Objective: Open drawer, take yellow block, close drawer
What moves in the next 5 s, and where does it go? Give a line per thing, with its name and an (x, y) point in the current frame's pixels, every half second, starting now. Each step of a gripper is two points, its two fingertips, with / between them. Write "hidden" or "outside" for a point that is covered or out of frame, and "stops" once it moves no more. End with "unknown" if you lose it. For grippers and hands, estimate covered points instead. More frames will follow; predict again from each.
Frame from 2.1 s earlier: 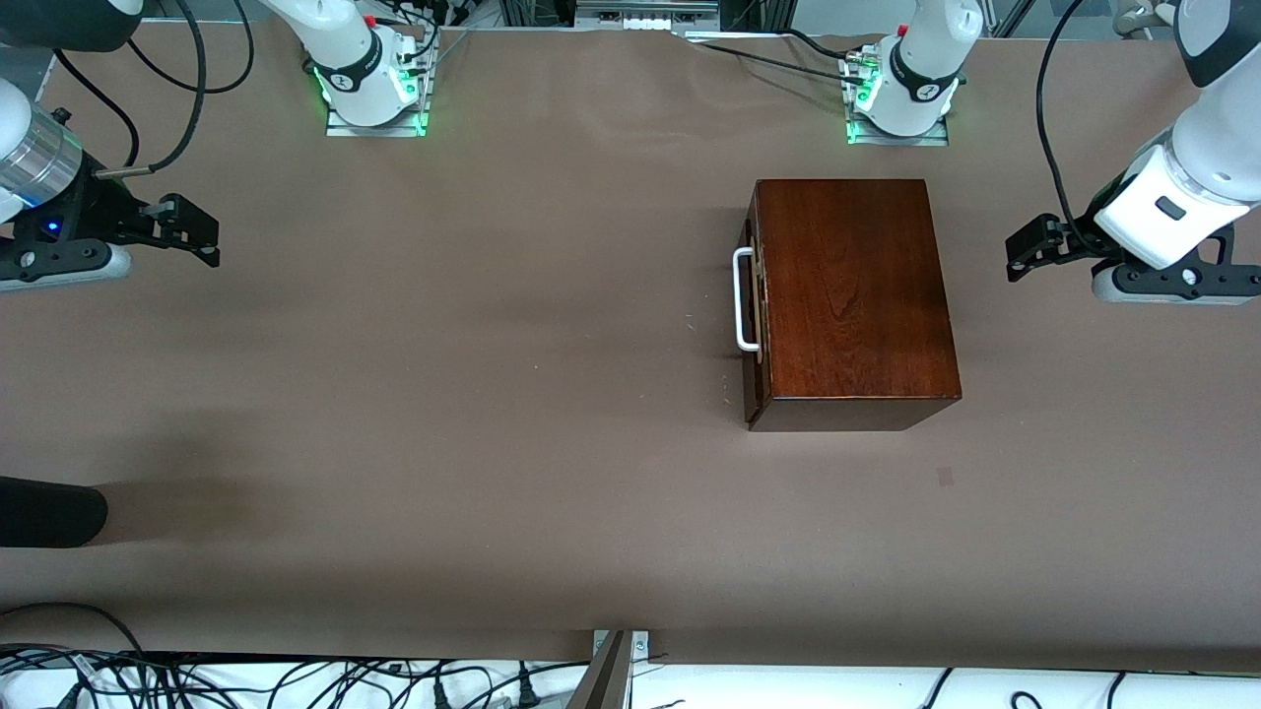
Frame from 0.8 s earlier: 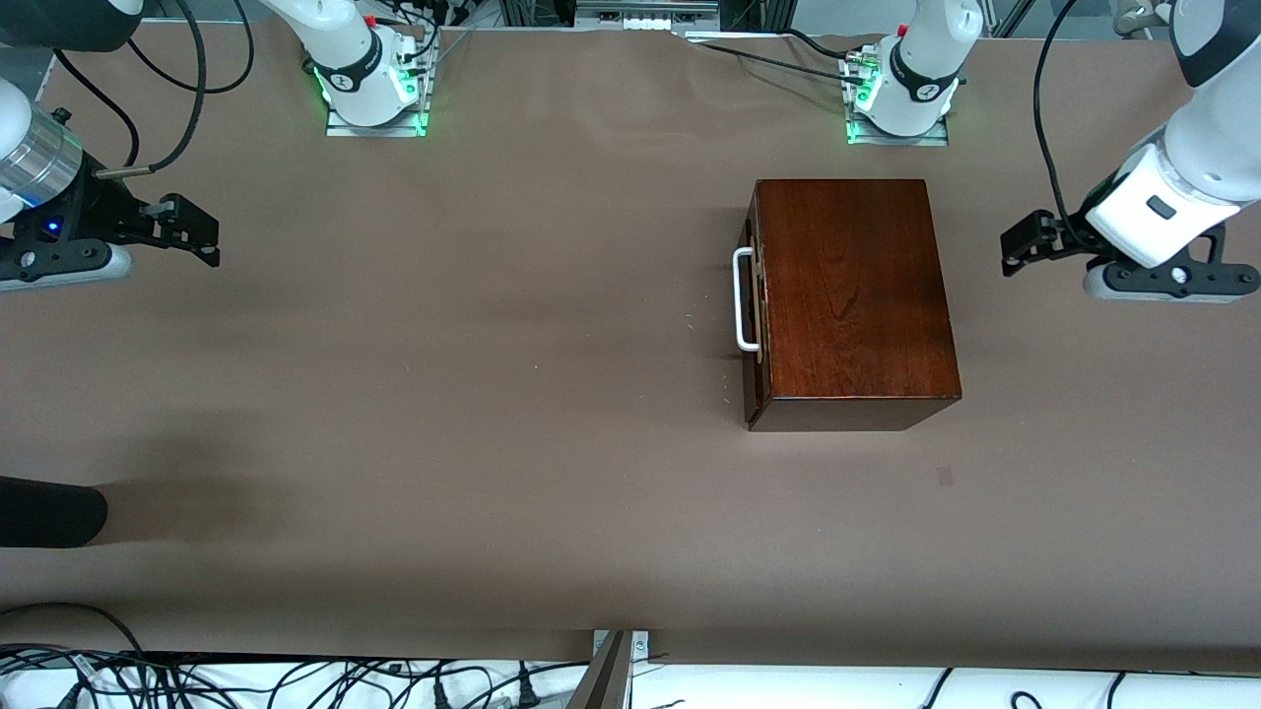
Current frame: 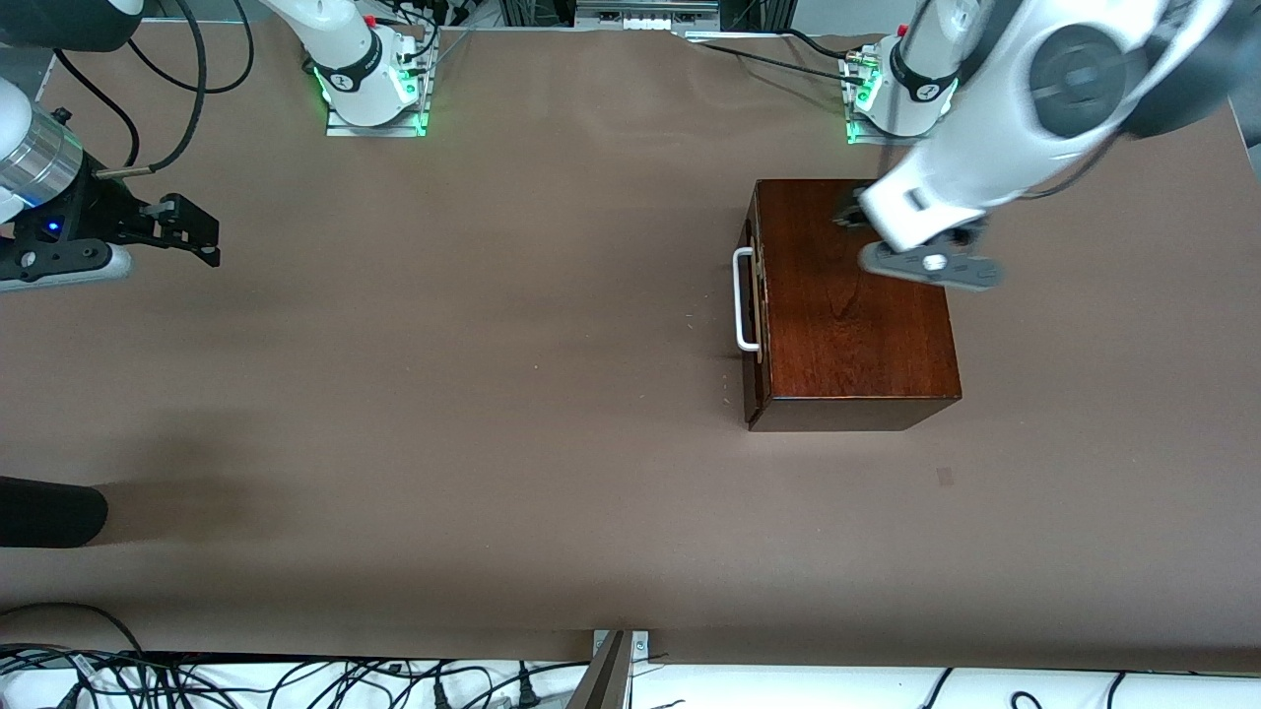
wooden drawer with white handle: (835, 301) (835, 301) (835, 301) (835, 301) (835, 301) (835, 301) (829, 301) (801, 301) (786, 301) (767, 301) (761, 301)
yellow block: hidden hidden hidden hidden hidden hidden hidden (754, 270) (740, 270) (722, 270) (715, 270)
robot's left gripper: (851, 225)/(922, 239) (724, 236)/(789, 244) (688, 247)/(748, 253) (686, 277)/(743, 282) (688, 286)/(743, 291) (683, 294)/(737, 299) (670, 301)/(724, 301) (643, 302)/(697, 302) (629, 305)/(683, 303) (604, 301)/(659, 300) (614, 274)/(673, 271)

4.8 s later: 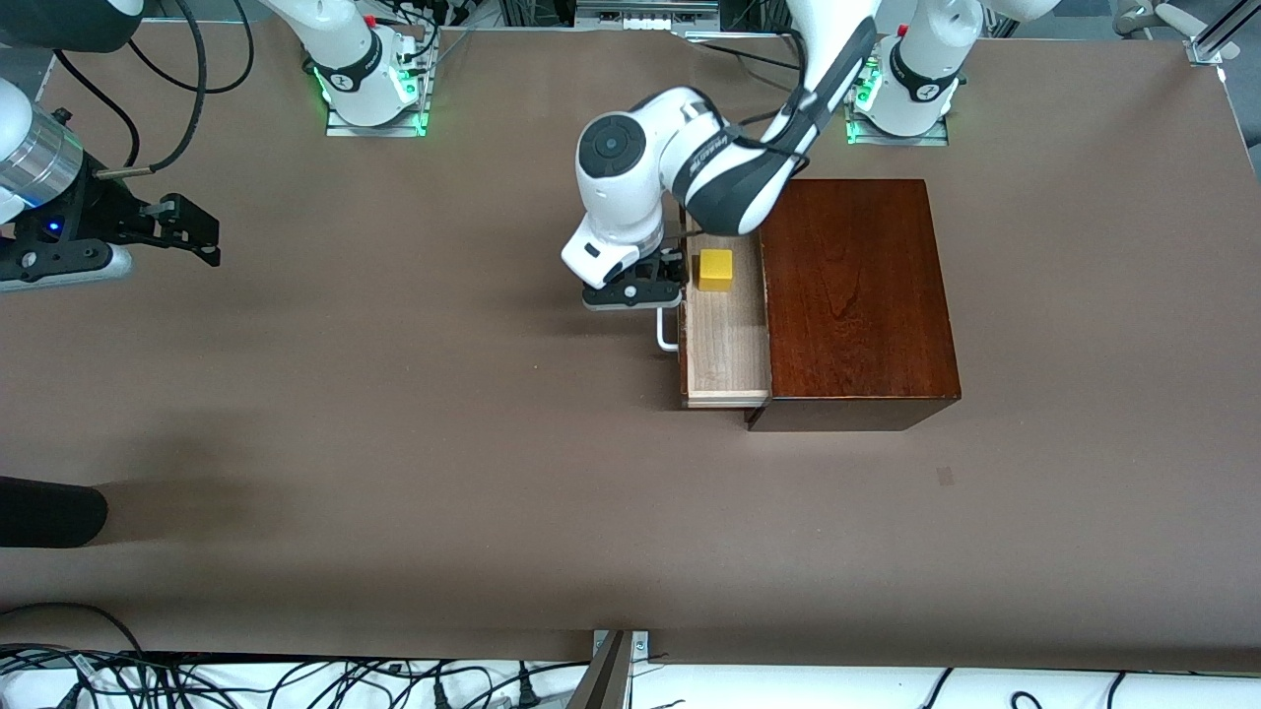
robot's left gripper: (609, 288)/(665, 285) (657, 238)/(723, 229) (834, 260)/(912, 261) (948, 268)/(1028, 278) (1036, 281)/(1117, 293) (1030, 254)/(1107, 263) stops
robot's right gripper: (131, 269)/(213, 260) (130, 269)/(213, 260) (167, 274)/(245, 262) (276, 257)/(339, 224) (443, 240)/(491, 185) (635, 245)/(658, 188) (702, 270)/(709, 219) (705, 280)/(708, 230) (708, 293)/(709, 245) stops

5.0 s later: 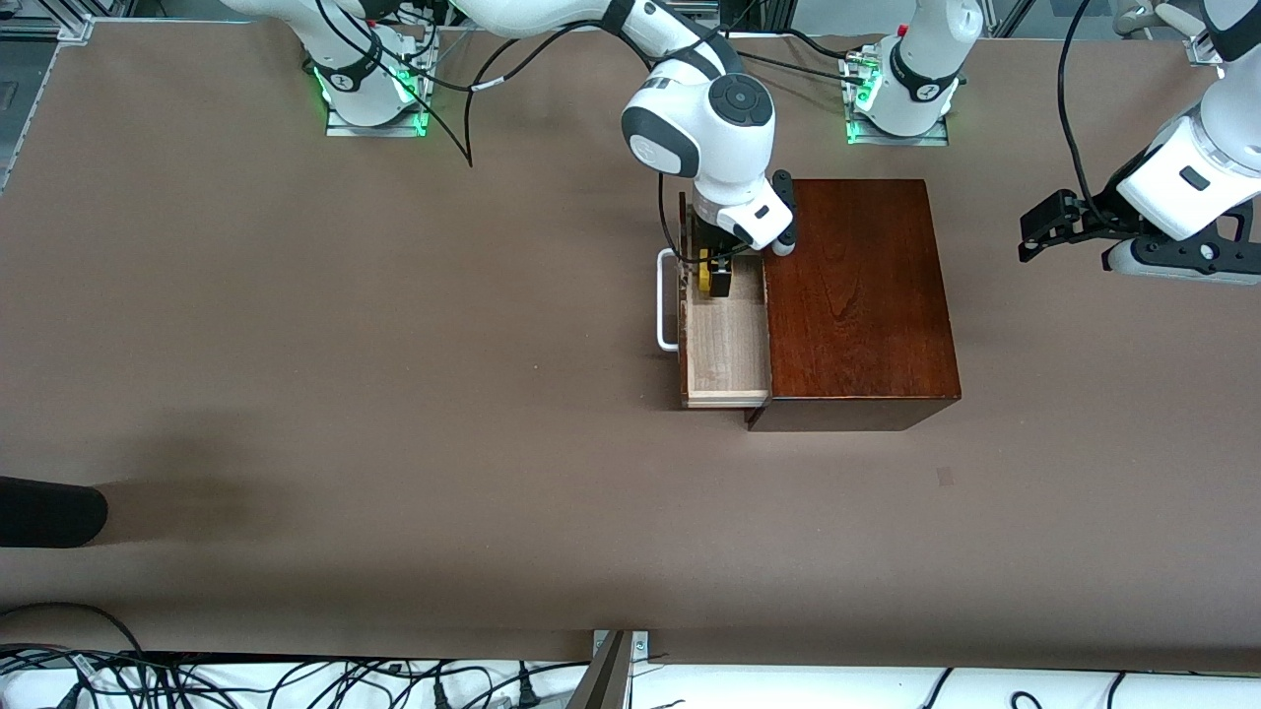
yellow block: (715, 272) (717, 276) (721, 283) (674, 287) (540, 350) (388, 388) (333, 372) (338, 356) (345, 345) stops
robot's left gripper: (1024, 253)/(1101, 261) (1024, 254)/(1101, 261) (1024, 254)/(1101, 261) (1024, 254)/(1101, 261) (1023, 254)/(1100, 261) (981, 240)/(1055, 253) (807, 191)/(871, 226) (687, 162)/(741, 208) (657, 208)/(683, 268) (632, 246)/(648, 306) (620, 256)/(627, 313)
robot's right gripper: (716, 294)/(715, 247) (713, 297)/(713, 263) (719, 300)/(719, 272) (667, 306)/(677, 274) (522, 360)/(550, 325) (342, 408)/(378, 382) (307, 373)/(342, 358) (319, 360)/(351, 352) (330, 339)/(359, 337) (335, 340)/(364, 339) (309, 349)/(361, 346)

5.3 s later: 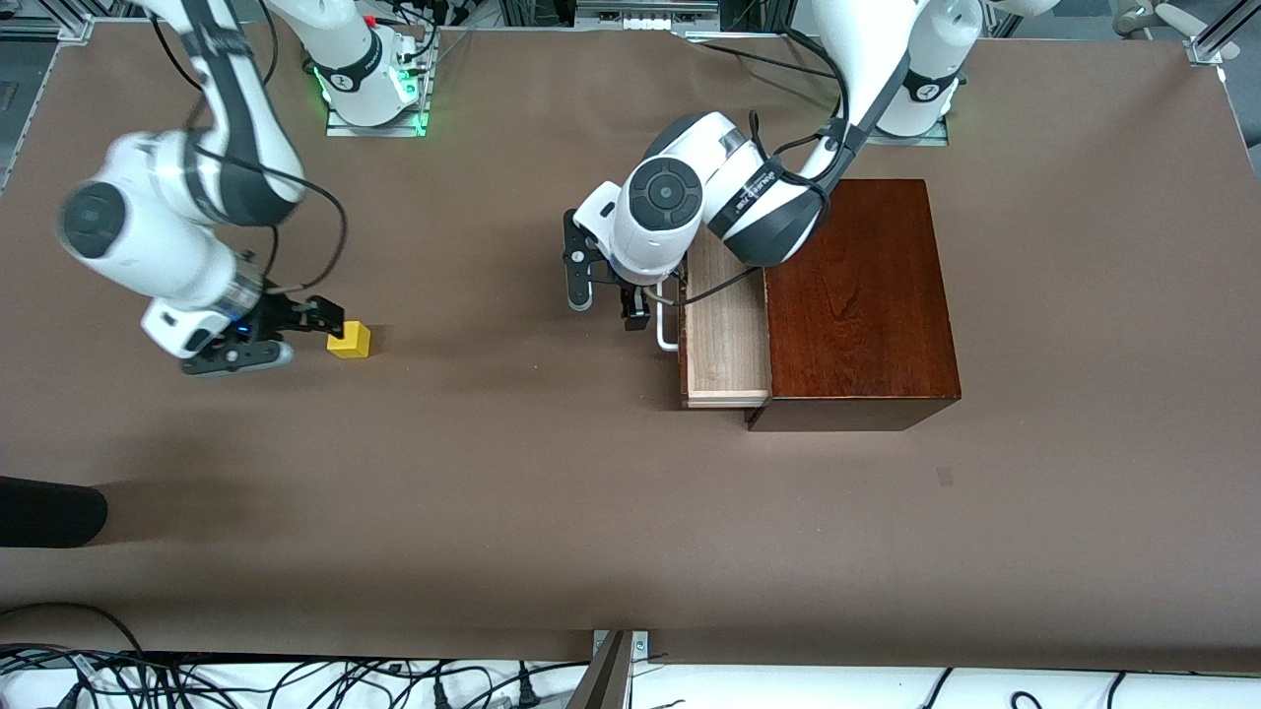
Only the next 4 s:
wooden drawer with white handle: (761, 301) (761, 301) (761, 301) (783, 301) (802, 301) (821, 301) (835, 301) stops
robot's left gripper: (623, 259)/(627, 315) (633, 272)/(629, 324) (652, 284)/(637, 333) (679, 278)/(664, 328) (730, 278)/(720, 332) (735, 274)/(727, 329) (736, 248)/(751, 305) (885, 256)/(944, 311) (1033, 263)/(1120, 283)
robot's right gripper: (284, 343)/(340, 335) (204, 301)/(271, 288) (128, 247)/(207, 230) (116, 240)/(196, 221) (123, 244)/(202, 231) (127, 250)/(207, 237) (123, 268)/(202, 258) (116, 277)/(197, 267) (114, 280)/(195, 270)

